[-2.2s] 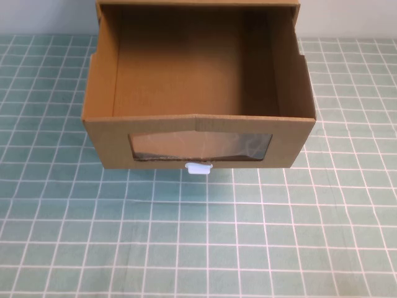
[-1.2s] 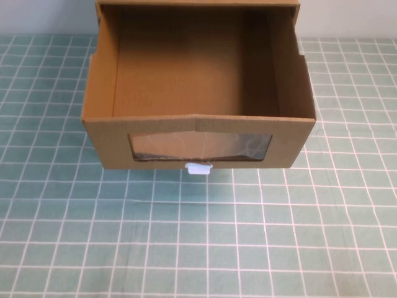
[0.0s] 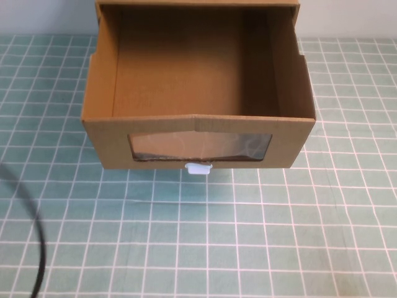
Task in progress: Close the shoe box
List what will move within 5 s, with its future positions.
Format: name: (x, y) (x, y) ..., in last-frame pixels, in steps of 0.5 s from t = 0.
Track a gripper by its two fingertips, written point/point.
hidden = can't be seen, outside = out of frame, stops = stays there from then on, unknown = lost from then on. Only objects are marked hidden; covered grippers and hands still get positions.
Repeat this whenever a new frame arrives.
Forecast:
brown cardboard shoe box drawer with window: (198, 88) (198, 88) (198, 88) (198, 88) (198, 88) (198, 88) (198, 88) (198, 87) (199, 80) (201, 65) (200, 61)
left gripper: outside outside outside (137, 4)/(137, 0) (138, 4)/(138, 0) (138, 4)/(138, 0) (139, 4)/(139, 0) (140, 4)/(140, 0) (145, 4)/(145, 0) (149, 5)/(149, 1) (143, 2)/(143, 0)
right gripper: outside outside outside outside outside outside (356, 237)/(355, 223) (248, 182)/(246, 169) (196, 129)/(194, 116) (199, 79)/(197, 66) (203, 70)/(200, 55)

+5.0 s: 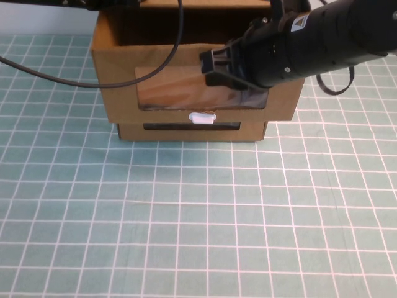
brown cardboard shoe box drawer with window: (200, 61) (199, 61) (198, 60) (199, 56) (199, 51) (197, 47) (196, 46) (196, 43) stops
left gripper: (143, 2)/(143, 0) (143, 2)/(143, 0) (143, 2)/(143, 0) (143, 2)/(143, 0) (143, 2)/(143, 0) (149, 5)/(149, 0) (152, 6)/(152, 1) outside outside outside outside
right gripper: (203, 70)/(200, 55) (193, 67)/(191, 54) (188, 63)/(187, 51) (191, 60)/(190, 47) (198, 52)/(197, 38) (199, 39)/(198, 25) (194, 38)/(193, 24) (238, 45)/(237, 32) (283, 50)/(282, 37) outside outside

